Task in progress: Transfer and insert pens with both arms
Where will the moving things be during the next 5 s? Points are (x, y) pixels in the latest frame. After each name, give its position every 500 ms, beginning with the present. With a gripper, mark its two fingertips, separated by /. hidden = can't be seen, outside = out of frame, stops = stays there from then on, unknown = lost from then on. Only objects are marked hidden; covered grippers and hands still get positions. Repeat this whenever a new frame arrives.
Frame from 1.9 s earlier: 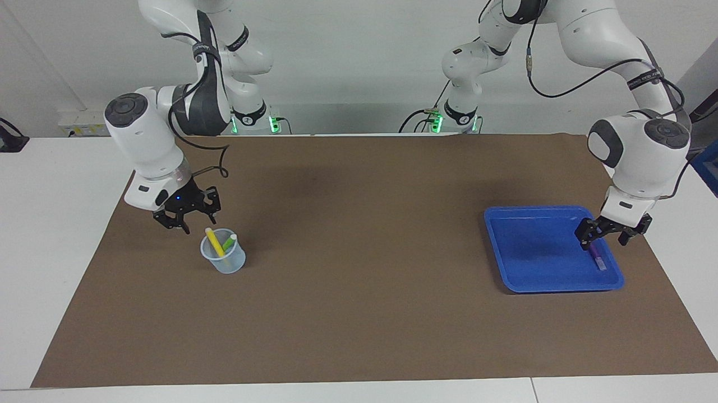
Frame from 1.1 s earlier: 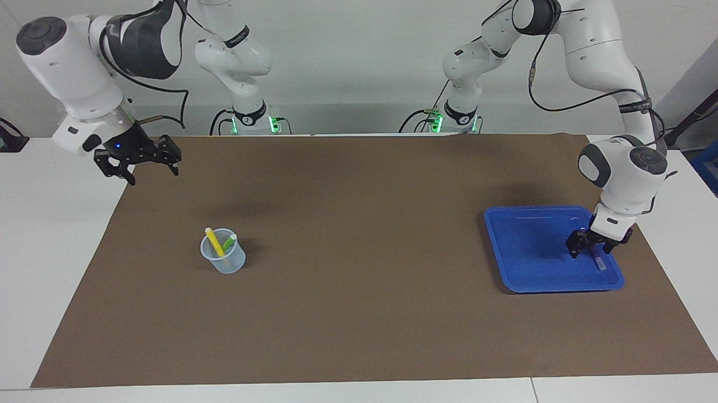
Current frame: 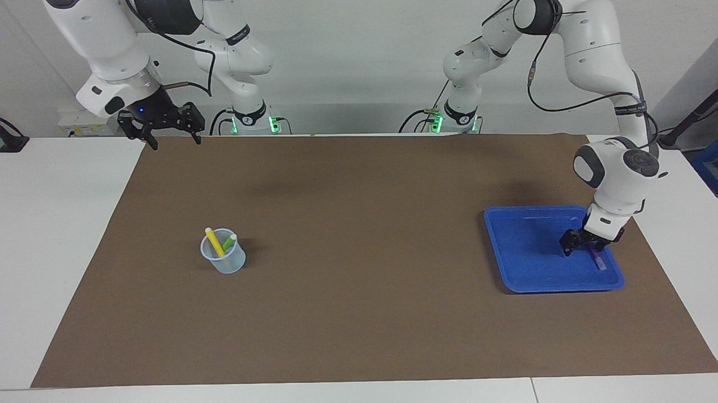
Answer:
purple pen: (593, 251) (593, 251) (593, 251) (593, 251) (593, 251) (593, 251) (593, 251) (593, 251) (591, 250) (584, 250) (569, 251)
robot's left gripper: (569, 254)/(599, 250) (568, 254)/(597, 249) (561, 256)/(589, 250) (545, 260)/(572, 252) (569, 249)/(600, 244) (574, 249)/(606, 247) (565, 252)/(597, 251) (571, 251)/(602, 250) (566, 253)/(598, 251) (558, 255)/(588, 251) (550, 259)/(579, 253)

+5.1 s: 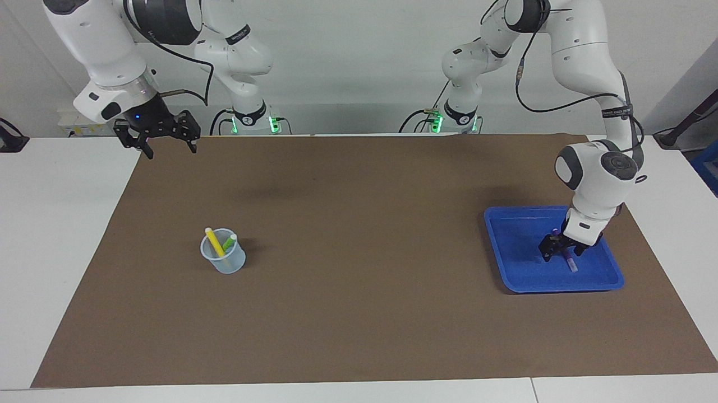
purple pen: (564, 251) (562, 251) (560, 251) (560, 251) (560, 250) (562, 245) (546, 234) (496, 229) (450, 222) (402, 214) (365, 204)
robot's left gripper: (548, 260)/(577, 255) (557, 257)/(586, 252) (556, 255)/(576, 252) (557, 255)/(569, 253) (559, 253)/(564, 252) (561, 248)/(566, 247) (550, 238)/(554, 236) (497, 236)/(500, 232) (450, 228)/(451, 223) (410, 223)/(410, 218) (357, 208)/(357, 204)
robot's right gripper: (153, 155)/(193, 150) (153, 155)/(193, 150) (153, 155)/(193, 150) (153, 156)/(193, 150) (154, 155)/(194, 149) (155, 149)/(194, 144) (155, 146)/(195, 141) (163, 142)/(202, 135) (177, 140)/(212, 132) (192, 147)/(220, 133) (234, 181)/(259, 168)

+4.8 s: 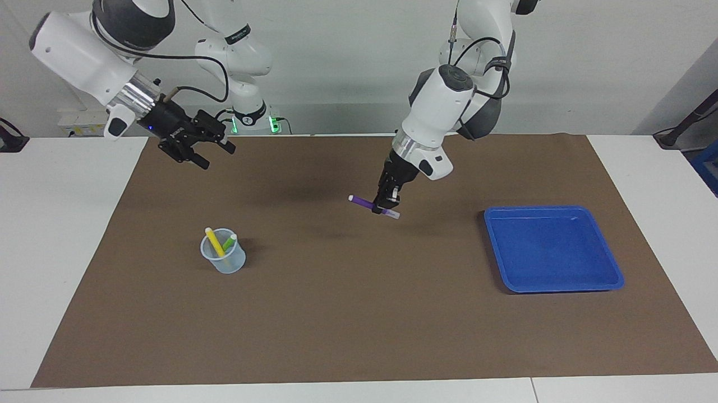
purple pen: (374, 207) (354, 201) (334, 195) (314, 189) (313, 188) (311, 188) (310, 188) (310, 188) (307, 191) (284, 195) (243, 209)
robot's left gripper: (376, 213)/(376, 208) (337, 202)/(336, 198) (325, 201)/(324, 197) (315, 195)/(315, 191) (311, 192)/(311, 189) (312, 193)/(312, 190) (310, 193)/(310, 189) (310, 194)/(310, 190) (313, 198)/(312, 186) (330, 208)/(326, 188) (358, 224)/(351, 202)
robot's right gripper: (209, 166)/(234, 152) (267, 186)/(293, 172) (289, 184)/(308, 174) (289, 185)/(305, 177) (291, 185)/(304, 178) (293, 185)/(302, 179) (293, 184)/(302, 180) (296, 183)/(302, 180) (294, 186)/(299, 183) (273, 190)/(280, 188) (213, 193)/(221, 191)

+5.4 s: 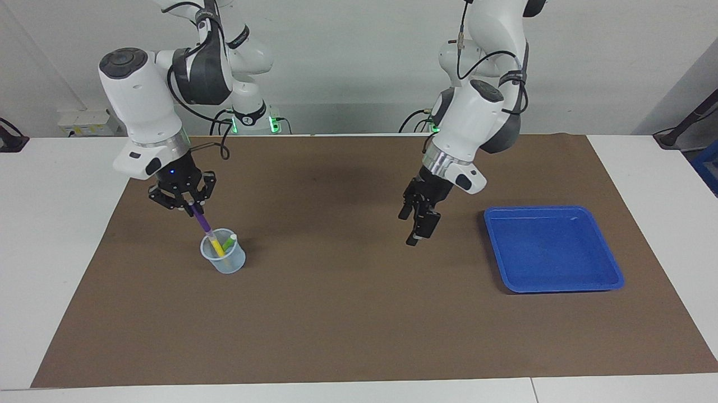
purple pen: (204, 223) (207, 239) (212, 245) stops
robot's left gripper: (409, 244)/(400, 220) (481, 256)/(474, 231) (520, 255)/(518, 232) (527, 239)/(540, 218) (536, 216)/(559, 200) (532, 177)/(561, 165) (528, 171)/(558, 161) (524, 167)/(558, 160) stops
robot's right gripper: (192, 213)/(201, 211) (196, 231)/(204, 228) (201, 234)/(208, 231) (206, 238)/(214, 235) (193, 238)/(221, 229) (163, 212)/(202, 202) (142, 167)/(183, 160) (162, 152)/(202, 151) stops

